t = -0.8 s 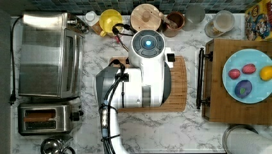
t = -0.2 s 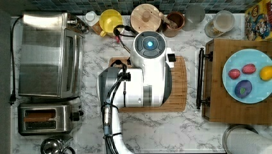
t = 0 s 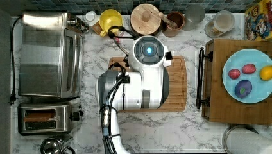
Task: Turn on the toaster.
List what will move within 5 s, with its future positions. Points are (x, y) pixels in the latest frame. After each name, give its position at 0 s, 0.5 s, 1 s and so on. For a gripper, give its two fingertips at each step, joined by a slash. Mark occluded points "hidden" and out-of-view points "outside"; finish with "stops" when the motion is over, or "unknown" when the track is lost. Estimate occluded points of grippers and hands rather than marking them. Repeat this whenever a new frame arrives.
gripper: (141, 70)/(137, 68) (123, 81)/(119, 80) (95, 95)/(91, 95) (80, 107)/(75, 108) (83, 118)/(79, 119) (75, 125)/(70, 126) (73, 121)/(69, 121) (75, 118)/(71, 118) (78, 116)/(74, 116) (79, 116)/(75, 116) (80, 115)/(77, 115)

